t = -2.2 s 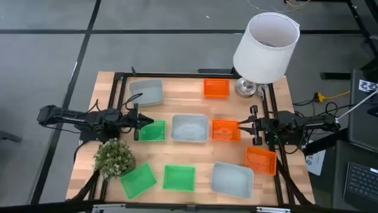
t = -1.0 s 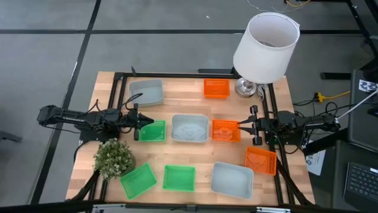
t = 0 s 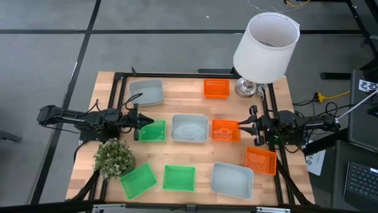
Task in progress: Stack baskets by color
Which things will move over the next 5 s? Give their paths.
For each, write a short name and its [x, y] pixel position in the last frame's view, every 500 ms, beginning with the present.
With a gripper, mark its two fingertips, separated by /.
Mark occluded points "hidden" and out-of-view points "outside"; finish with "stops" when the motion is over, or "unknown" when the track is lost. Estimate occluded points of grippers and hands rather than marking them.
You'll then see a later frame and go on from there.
robot's right gripper: [238, 128]/[238, 124] [240, 132]/[239, 129] [245, 140]/[243, 136] [245, 142]/[243, 139] [242, 140]/[241, 136] [241, 141]/[240, 137] [242, 140]/[241, 136] [240, 139]/[239, 135] [245, 128]/[244, 125] [261, 137]/[262, 135] [255, 146]/[255, 143]

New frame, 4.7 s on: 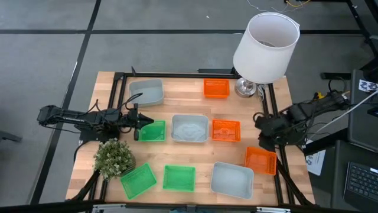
orange basket: [260, 160] [260, 160] [260, 160] [260, 160] [260, 160] [260, 160] [260, 159] [256, 154] [237, 135] [220, 118] [227, 125]
robot's right gripper: [259, 140]/[260, 137] [256, 147]/[256, 144] [255, 149]/[255, 146] [252, 151]/[253, 147] [255, 151]/[256, 146] [254, 152]/[255, 147] [254, 151]/[254, 150] [250, 147]/[250, 147] [234, 123]/[234, 123] [219, 106]/[219, 106] [220, 117]/[220, 117]

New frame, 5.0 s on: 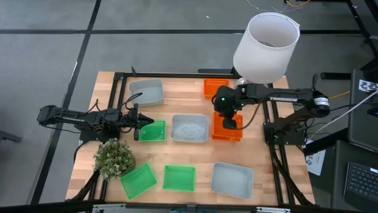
robot's right gripper: [220, 117]/[220, 117] [221, 119]/[221, 119] [221, 119]/[221, 119] [222, 120]/[222, 120] [221, 121]/[221, 121] [222, 121]/[222, 121] [222, 122]/[222, 121] [222, 123]/[222, 120] [221, 122]/[221, 119] [219, 107]/[220, 104] [216, 98]/[217, 95]

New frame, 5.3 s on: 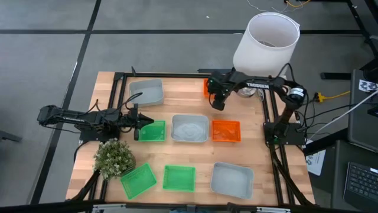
orange basket: [216, 88] [216, 86] [216, 86] [216, 86] [216, 86] [217, 85] [220, 97] [227, 114] [229, 124] [227, 126] [226, 127]
robot's right gripper: [217, 99]/[218, 97] [218, 95]/[219, 92] [216, 94]/[217, 92] [218, 93]/[218, 91] [219, 96]/[220, 93] [220, 95]/[220, 95] [219, 104]/[219, 104] [231, 131]/[231, 131] [232, 137]/[232, 137] [230, 139]/[230, 138] [230, 137]/[230, 135]

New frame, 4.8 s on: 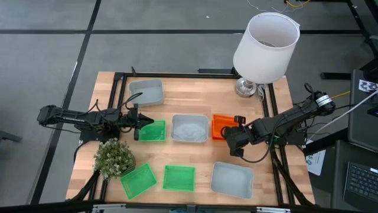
robot's right gripper: [229, 137]/[229, 135] [231, 138]/[232, 135] [230, 138]/[230, 136] [230, 153]/[230, 151] [253, 139]/[254, 136] [249, 135]/[250, 133] [244, 137]/[245, 135] [251, 155]/[252, 153] [232, 161]/[233, 159] [228, 163]/[228, 161] [227, 167]/[227, 164]

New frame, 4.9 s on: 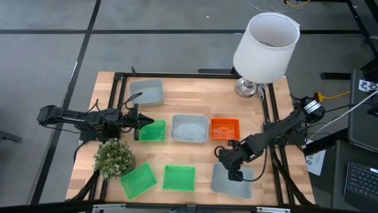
gray basket: [232, 180] [232, 179] [237, 180] [227, 172] [200, 134] [186, 115] [192, 121] [194, 121] [193, 124] [193, 129] [194, 129]
robot's right gripper: [228, 166]/[228, 164] [225, 165]/[225, 163] [230, 169]/[230, 169] [207, 155]/[207, 155] [174, 104]/[174, 104] [184, 104]/[184, 104] [185, 109]/[185, 109] [188, 109]/[188, 109] [187, 114]/[187, 111] [185, 120]/[185, 117] [174, 133]/[173, 130]

